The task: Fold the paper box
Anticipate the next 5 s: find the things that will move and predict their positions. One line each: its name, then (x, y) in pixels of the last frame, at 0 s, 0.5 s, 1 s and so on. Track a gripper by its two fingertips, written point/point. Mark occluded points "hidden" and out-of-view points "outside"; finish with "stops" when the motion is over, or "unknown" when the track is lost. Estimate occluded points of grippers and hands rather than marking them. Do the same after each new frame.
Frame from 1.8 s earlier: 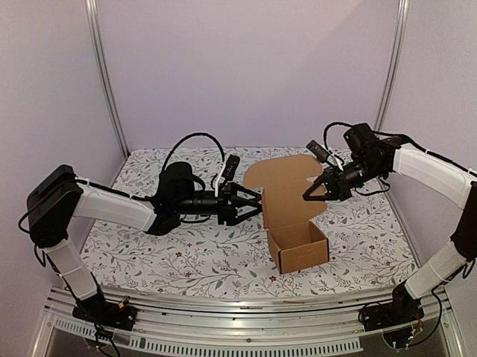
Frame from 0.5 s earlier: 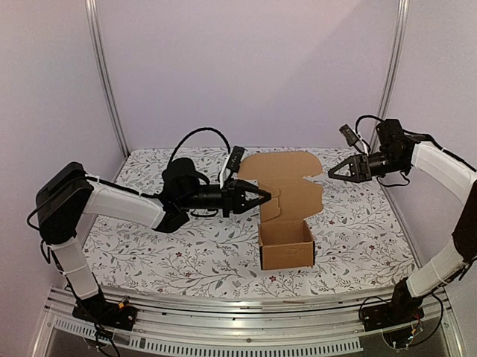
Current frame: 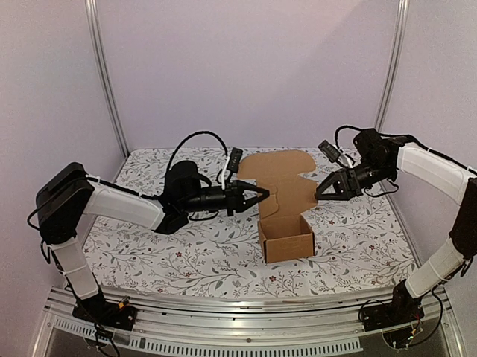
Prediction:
brown cardboard box: (283, 205) (280, 202) (285, 201) (287, 203) (284, 204) (281, 200) (284, 201) (278, 202) (268, 200) (261, 180) (258, 168)
robot's left gripper: (268, 193)/(268, 193) (266, 190)/(267, 190) (275, 187)/(276, 188) (275, 191)/(276, 192) (270, 188)/(270, 188) (269, 184)/(269, 184) (272, 190)/(272, 190) (273, 193)/(273, 193) (249, 189)/(250, 189) (240, 169)/(241, 169) (242, 162)/(242, 161)
robot's right gripper: (316, 196)/(314, 195) (306, 197)/(306, 197) (302, 197)/(303, 196) (317, 191)/(321, 189) (327, 192)/(329, 188) (309, 200)/(309, 196) (300, 194)/(299, 192) (297, 192)/(297, 191) (323, 184)/(325, 181) (312, 211)/(311, 210) (307, 213)/(305, 211)

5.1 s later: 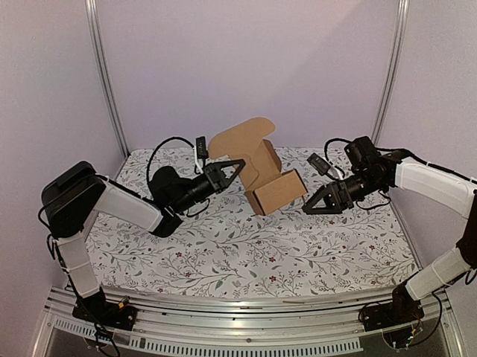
brown cardboard box: (259, 167) (254, 165) (247, 171) (259, 209) (266, 225) (268, 229) (270, 237) (270, 244) (269, 244) (267, 242) (266, 237)
robot's left gripper: (243, 162)/(243, 162) (243, 163)/(243, 163) (227, 160)/(227, 159) (249, 198)/(249, 199) (259, 212)/(260, 213) (260, 211)/(261, 213) (232, 180)/(245, 194) (255, 199)/(263, 210) (260, 204)/(264, 209) (257, 198)/(260, 200) (264, 187)/(267, 188)
robot's right gripper: (306, 211)/(304, 210) (301, 210)/(301, 210) (322, 221)/(328, 215) (317, 175)/(325, 162) (285, 188)/(286, 180) (287, 196)/(287, 196) (289, 203)/(289, 203) (286, 208)/(286, 207) (286, 207)/(286, 207) (284, 207)/(284, 206) (282, 200)/(282, 199)

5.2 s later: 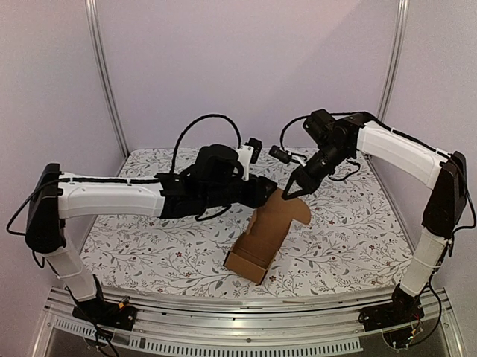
brown cardboard box: (265, 234) (271, 240) (268, 241) (267, 243) (267, 244) (267, 243) (264, 237) (267, 229) (270, 221) (273, 222) (273, 218)
robot's left gripper: (262, 182)/(276, 186) (203, 160)/(221, 172) (234, 187)/(242, 199) (246, 194)/(250, 205) (261, 204)/(262, 208) (265, 207)/(265, 207) (257, 198)/(257, 199) (256, 187)/(256, 187) (257, 184)/(257, 184) (265, 187)/(265, 187) (257, 183)/(258, 183)
robot's right gripper: (285, 197)/(285, 197) (290, 202)/(290, 202) (285, 202)/(285, 202) (282, 202)/(282, 202) (282, 204)/(282, 203) (283, 206)/(283, 204) (316, 193)/(315, 189) (308, 197)/(306, 191) (294, 190)/(295, 189) (288, 192)/(292, 190) (324, 172)/(330, 167)

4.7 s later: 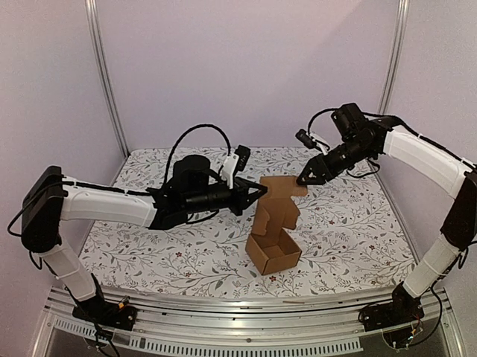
brown cardboard box: (275, 225) (273, 215) (277, 216) (279, 222) (280, 225) (279, 227) (278, 228) (279, 233) (281, 231) (284, 228) (288, 229)
robot's left gripper: (265, 188)/(265, 188) (261, 180)/(261, 181) (261, 178)/(261, 178) (265, 185)/(265, 185) (267, 192)/(267, 193) (263, 189)/(263, 189) (264, 189)/(264, 189) (268, 191)/(268, 192) (269, 192)/(269, 192) (269, 194)/(269, 195) (236, 175)/(249, 181)
robot's right gripper: (299, 182)/(306, 178) (321, 179)/(325, 173) (308, 184)/(307, 177) (302, 187)/(298, 181) (315, 172)/(312, 167) (318, 190)/(316, 183) (311, 199)/(305, 190) (301, 197)/(297, 194) (293, 193)/(293, 193) (294, 195)/(294, 195) (299, 197)/(299, 196)

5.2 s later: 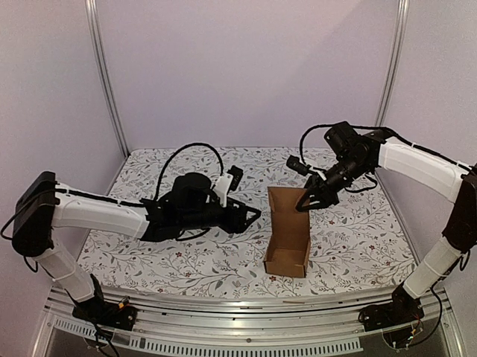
brown cardboard box: (288, 232) (288, 232) (286, 234) (284, 235) (284, 236) (286, 236) (283, 237) (275, 232) (268, 224) (265, 226) (262, 230)
robot's left gripper: (245, 206)/(260, 214) (258, 218)/(274, 227) (263, 223)/(277, 232) (262, 228)/(274, 235) (264, 229)/(271, 233) (273, 221)/(278, 224) (275, 224)/(275, 224) (260, 219)/(260, 219) (252, 209)/(252, 209) (253, 214)/(253, 214) (252, 217)/(252, 217)
robot's right gripper: (297, 209)/(297, 204) (295, 203)/(296, 196) (294, 206)/(294, 205) (290, 210)/(291, 208) (307, 202)/(310, 187) (327, 234)/(325, 218) (309, 238)/(306, 222) (309, 236)/(306, 217) (292, 223)/(292, 208) (292, 227)/(291, 212) (288, 241)/(287, 225)

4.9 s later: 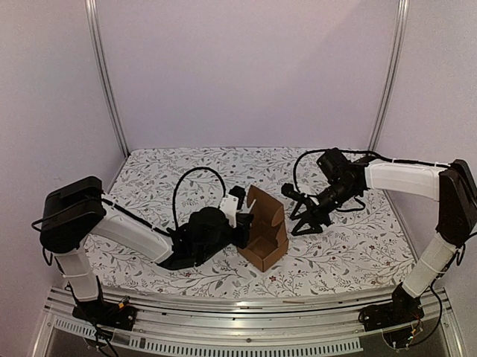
brown cardboard box: (263, 229) (261, 232) (260, 235) (261, 241) (263, 249) (263, 252) (259, 251) (259, 256) (258, 259) (260, 255) (262, 251)
robot's left gripper: (252, 217)/(252, 217) (247, 220)/(247, 220) (243, 223)/(243, 223) (246, 232)/(246, 232) (245, 241)/(245, 241) (242, 245)/(244, 247) (232, 250)/(240, 256) (208, 259)/(222, 270) (218, 233)/(237, 242) (246, 238)/(262, 246) (250, 232)/(263, 240)
robot's right gripper: (293, 234)/(291, 219) (281, 237)/(283, 224) (282, 235)/(285, 222) (284, 240)/(286, 227) (293, 230)/(293, 210) (262, 238)/(262, 219) (262, 257)/(261, 244) (263, 275)/(262, 260) (263, 275)/(262, 259) (274, 250)/(275, 234) (278, 230)/(282, 220)

